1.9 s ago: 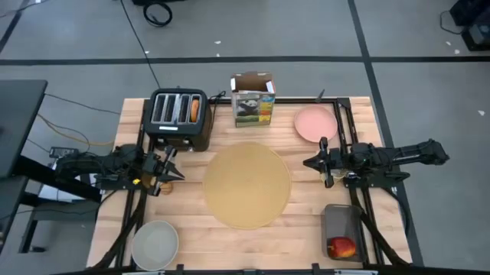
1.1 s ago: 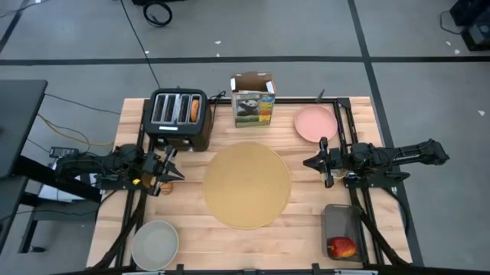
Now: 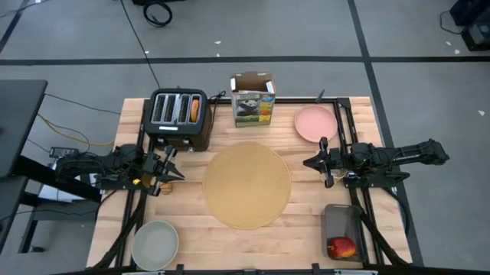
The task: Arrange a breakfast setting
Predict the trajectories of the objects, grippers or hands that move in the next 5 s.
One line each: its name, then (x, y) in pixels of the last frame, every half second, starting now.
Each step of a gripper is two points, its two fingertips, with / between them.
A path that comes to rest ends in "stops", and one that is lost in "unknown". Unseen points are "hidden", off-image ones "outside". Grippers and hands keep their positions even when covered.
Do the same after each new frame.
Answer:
grey bowl: (155, 245) (155, 245) (155, 245) (155, 245) (155, 245) (155, 245) (155, 245) (155, 246) (175, 236) (211, 214) (249, 179)
robot's left gripper: (185, 178)/(184, 180) (168, 147)/(167, 149) (200, 151)/(200, 152) (219, 174)/(219, 174) (190, 226)/(191, 226) (172, 252)/(182, 256) (168, 253)/(179, 257) (173, 251)/(180, 253) (180, 263)/(181, 263) (218, 235)/(218, 235) (244, 195)/(244, 195)
robot's right gripper: (302, 163)/(302, 162) (302, 161)/(302, 159) (303, 160)/(302, 158) (312, 144)/(312, 143) (307, 156)/(306, 155) (292, 173)/(290, 165) (286, 184)/(283, 174) (287, 187)/(283, 176) (298, 179)/(294, 168) (308, 176)/(304, 164) (313, 179)/(311, 168)

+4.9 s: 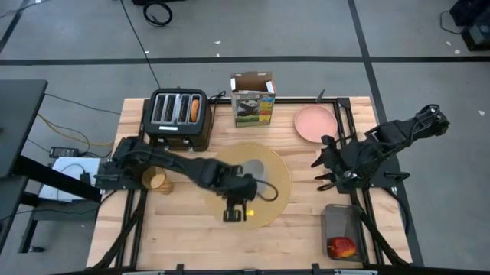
robot's left gripper: (243, 199)/(243, 200) (239, 189)/(239, 190) (233, 190)/(232, 191) (233, 190)/(232, 193) (236, 188)/(233, 195) (250, 176)/(251, 183) (260, 178)/(261, 185) (255, 173)/(256, 180) (238, 150)/(241, 158) (239, 124)/(241, 132) (246, 85)/(251, 96)
robot's right gripper: (314, 179)/(311, 168) (306, 186)/(305, 175) (299, 186)/(298, 175) (297, 185)/(296, 170) (289, 182)/(288, 165) (289, 182)/(288, 165) (291, 181)/(290, 165) (294, 170)/(295, 153) (282, 129)/(287, 110) (264, 104)/(267, 85) (279, 98)/(281, 79)

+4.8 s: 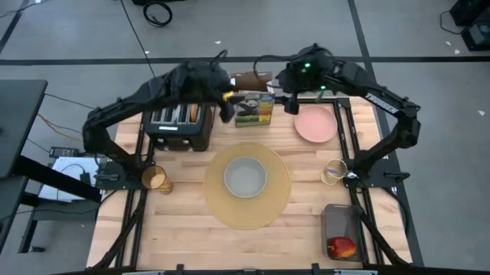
panda cereal box: (253, 100) (253, 100) (253, 101) (250, 100) (249, 98) (249, 96) (249, 94) (245, 86) (243, 84) (245, 85) (248, 84)
robot's left gripper: (240, 89)/(245, 98) (245, 87)/(248, 97) (245, 98)/(246, 103) (243, 97)/(243, 97) (238, 97)/(238, 97) (236, 96)/(236, 96) (233, 90)/(233, 90) (221, 79)/(221, 80) (220, 82)/(220, 82) (220, 83)/(220, 83) (224, 82)/(224, 82)
robot's right gripper: (273, 98)/(275, 79) (292, 107)/(293, 88) (289, 112)/(292, 93) (288, 116)/(292, 100) (278, 118)/(282, 101) (283, 120)/(283, 103) (295, 117)/(295, 102) (292, 114)/(293, 100) (281, 120)/(278, 103) (275, 113)/(270, 95) (276, 108)/(271, 91)

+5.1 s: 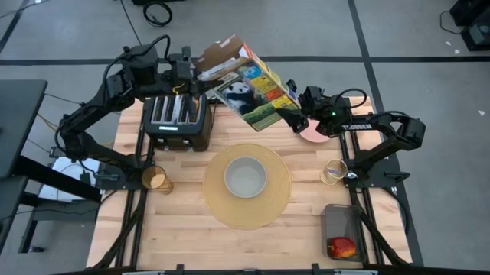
panda cereal box: (249, 84) (254, 88) (260, 92) (272, 112) (285, 131) (292, 150) (289, 162) (286, 165) (285, 163) (284, 162) (281, 161)
robot's left gripper: (224, 82)/(224, 82) (223, 79)/(223, 85) (184, 62)/(184, 80) (198, 92)/(197, 105) (219, 126)/(220, 138) (229, 152)/(232, 162) (225, 147)/(230, 156) stops
robot's right gripper: (276, 107)/(271, 91) (276, 107)/(272, 94) (291, 106)/(285, 93) (307, 115)/(299, 105) (316, 138)/(308, 129) (319, 151)/(313, 141) (313, 163)/(309, 152) (307, 166)/(304, 155) (306, 163)/(304, 154) (304, 163)/(302, 153) (302, 163)/(299, 154)

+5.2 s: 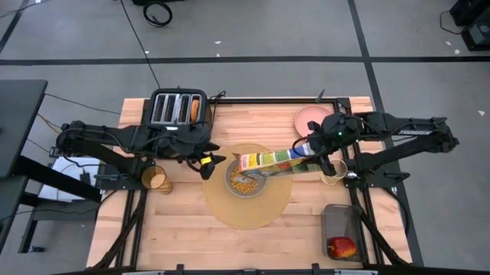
panda cereal box: (279, 161) (280, 160) (282, 161) (282, 163) (272, 165) (273, 165) (279, 164) (285, 162) (289, 159) (288, 161) (290, 164)
robot's right gripper: (300, 164)/(297, 154) (300, 162)/(297, 153) (303, 162)/(300, 152) (304, 167)/(300, 158) (293, 167)/(289, 158) (292, 166)/(289, 157) (302, 165)/(298, 156) (306, 162)/(303, 153) (309, 161)/(307, 151) (307, 164)/(304, 155) (308, 168)/(306, 159)

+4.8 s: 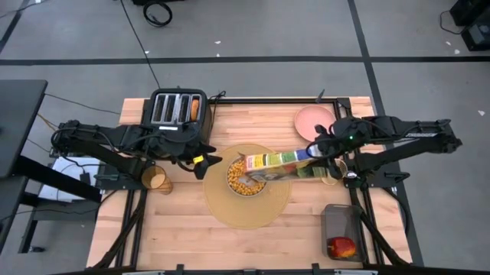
panda cereal box: (289, 163) (291, 166) (292, 161) (316, 132) (326, 106) (326, 96) (323, 89) (321, 84) (317, 87) (313, 89) (311, 87)
robot's left gripper: (217, 150)/(222, 158) (222, 143)/(226, 151) (223, 123)/(227, 131) (213, 93)/(214, 105) (256, 110)/(260, 127) (267, 112)/(271, 128) (271, 108)/(277, 123) (273, 112)/(277, 124) (278, 105)/(285, 125) (284, 111)/(289, 132) (285, 112)/(288, 134)
robot's right gripper: (306, 167)/(303, 158) (310, 169)/(307, 161) (315, 166)/(311, 158) (339, 148)/(334, 139) (351, 131)/(345, 122) (331, 127)/(327, 117) (331, 121)/(327, 112) (340, 117)/(336, 108) (342, 116)/(338, 107) (329, 121)/(325, 112) (326, 123)/(322, 113)

